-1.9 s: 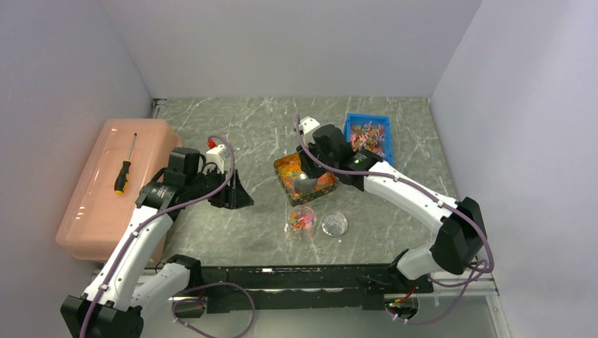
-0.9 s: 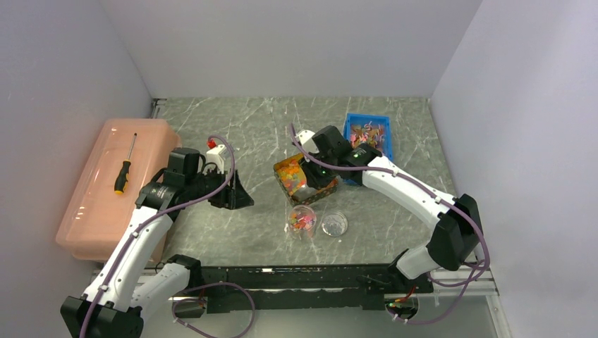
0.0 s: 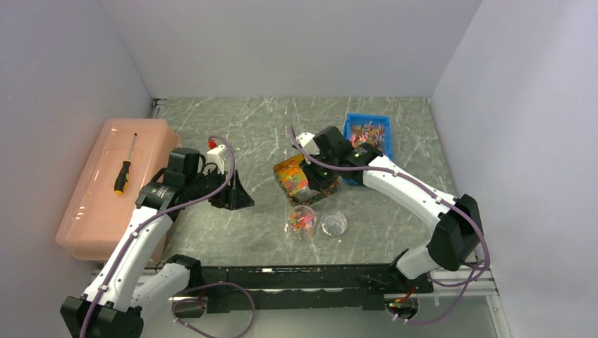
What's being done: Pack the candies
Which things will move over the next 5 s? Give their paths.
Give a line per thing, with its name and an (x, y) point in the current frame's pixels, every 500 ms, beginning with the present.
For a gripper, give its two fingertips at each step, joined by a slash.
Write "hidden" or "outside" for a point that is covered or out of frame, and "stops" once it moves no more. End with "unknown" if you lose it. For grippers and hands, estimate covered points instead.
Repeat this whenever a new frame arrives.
metal scoop: (307, 190) (308, 191) (308, 191) (308, 188) (307, 185) (309, 181) (314, 183) (319, 185) (320, 187) (318, 190) (313, 193)
robot's right gripper: (310, 188)/(314, 184) (313, 194)/(317, 190) (314, 194)/(317, 190) (313, 193)/(316, 190) (315, 200)/(319, 197) (320, 195)/(324, 192) (322, 193)/(326, 190) (323, 190)/(327, 187) (322, 191)/(326, 188) (324, 197)/(328, 194) (324, 211)/(328, 208)

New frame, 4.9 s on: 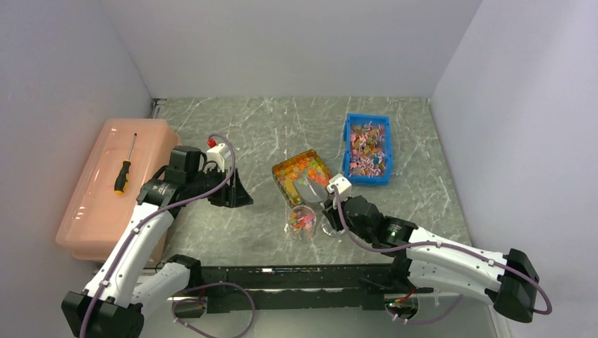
metal scoop: (313, 193) (314, 193) (315, 193) (319, 196) (323, 201) (325, 201) (326, 202) (322, 194) (316, 183) (312, 184) (307, 188)
robot's left gripper: (240, 198)/(252, 201) (240, 198)/(252, 200) (240, 198)/(252, 200) (240, 197)/(252, 200) (241, 197)/(253, 200) (241, 197)/(253, 200) (241, 197)/(253, 199) (241, 197)/(253, 199) (242, 196)/(253, 199) (242, 196)/(254, 198) (252, 184)/(262, 183)
robot's right gripper: (324, 210)/(328, 206) (327, 217)/(331, 214) (326, 219)/(330, 217) (328, 214)/(333, 212) (330, 217)/(335, 214) (332, 212)/(337, 210) (331, 209)/(336, 206) (326, 204)/(331, 201) (322, 177)/(327, 175) (315, 176)/(320, 173) (321, 184)/(325, 179)

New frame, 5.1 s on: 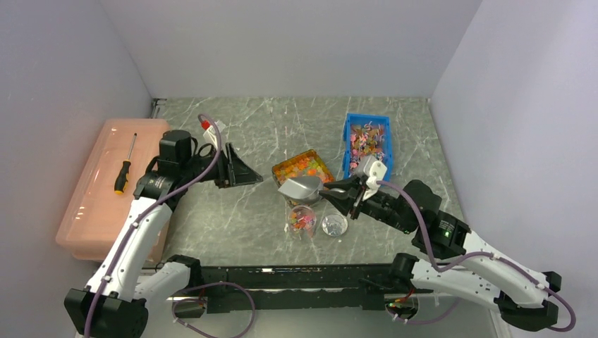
metal scoop: (306, 190) (299, 191) (291, 193) (287, 194) (285, 196) (283, 196) (280, 197) (279, 197) (279, 196) (279, 198) (286, 189)
robot's left gripper: (254, 180)/(262, 178) (257, 181)/(262, 178) (258, 190)/(260, 186) (258, 193)/(257, 192) (257, 193)/(257, 193) (255, 188)/(255, 188) (252, 190)/(252, 190) (252, 190)/(252, 190) (252, 190)/(252, 190) (252, 191)/(252, 191) (248, 189)/(255, 188)
robot's right gripper: (320, 190)/(323, 184) (315, 199)/(316, 192) (307, 194)/(308, 186) (295, 193)/(296, 185) (303, 205)/(304, 193) (312, 214)/(313, 190) (297, 219)/(299, 198) (295, 209)/(299, 190) (296, 203)/(297, 195) (294, 207)/(295, 201) (300, 205)/(301, 200)

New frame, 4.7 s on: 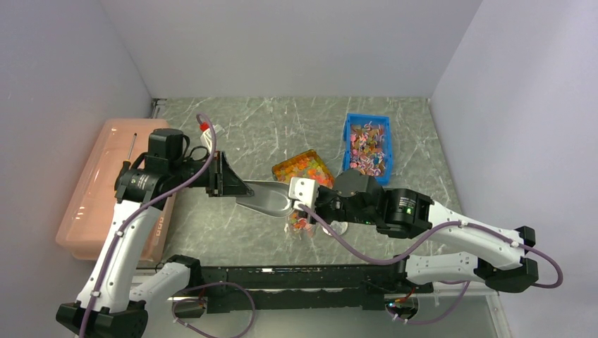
metal scoop: (279, 199) (289, 184) (303, 179) (316, 181) (315, 181) (314, 180) (312, 178) (311, 176) (311, 174) (320, 168) (316, 166)
robot's left gripper: (252, 192)/(253, 192) (242, 186)/(252, 186) (217, 184)/(233, 185) (216, 186)/(233, 189) (225, 190)/(242, 196) stops
robot's right gripper: (295, 208)/(296, 202) (307, 196)/(309, 191) (319, 190)/(322, 186) (327, 193)/(331, 190) (326, 190)/(330, 188) (320, 192)/(324, 190) (317, 193)/(321, 192) (321, 195)/(325, 193) (321, 190)/(325, 188) (322, 176)/(325, 174) (326, 177)/(330, 174)

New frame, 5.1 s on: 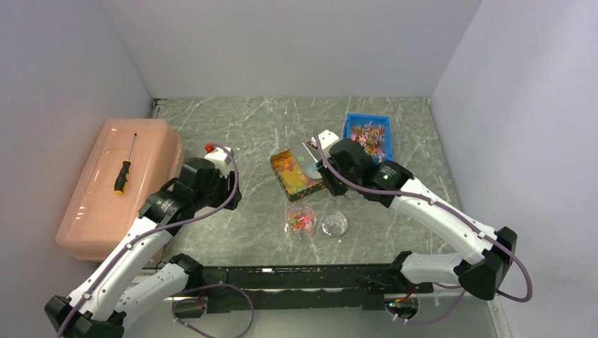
metal scoop: (314, 166) (315, 196) (319, 221) (317, 232) (319, 228) (323, 224) (332, 215) (362, 206) (377, 206) (385, 206) (394, 208)
robot's right gripper: (326, 184)/(329, 181) (330, 213)/(333, 209) (337, 236)/(341, 232) (333, 245)/(337, 242) (331, 241)/(335, 238) (329, 243)/(333, 241) (336, 230)/(340, 228) (367, 220)/(372, 220) (381, 217)/(386, 218) (384, 213)/(388, 216) (390, 218)/(393, 221)

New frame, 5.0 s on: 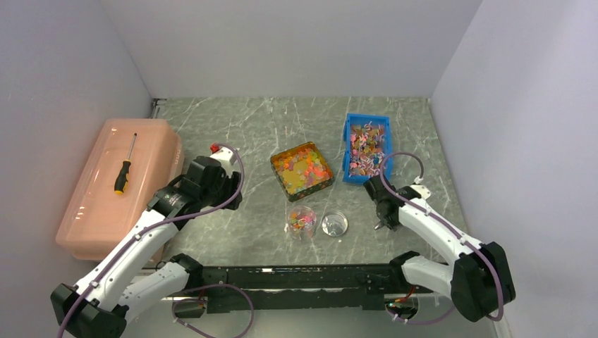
round clear lid: (335, 224) (335, 224) (335, 224) (335, 224) (335, 224) (335, 224) (335, 222) (335, 219) (333, 201) (323, 194) (303, 189)
robot's left gripper: (226, 194)/(241, 198) (234, 194)/(250, 198) (243, 193)/(264, 197) (242, 186)/(265, 192) (237, 184)/(260, 190) (233, 190)/(257, 196) (232, 190)/(256, 195) (232, 190)/(256, 194) (243, 187)/(264, 190) (258, 192)/(269, 187) (260, 199)/(267, 191)
robot's right gripper: (390, 218)/(393, 221) (389, 215)/(396, 224) (384, 198)/(397, 210) (364, 193)/(379, 199) (341, 209)/(353, 210) (342, 215)/(350, 215) (345, 221)/(349, 221) (346, 221)/(346, 221) (348, 199)/(348, 199) (338, 190)/(338, 190) (313, 181)/(313, 181)

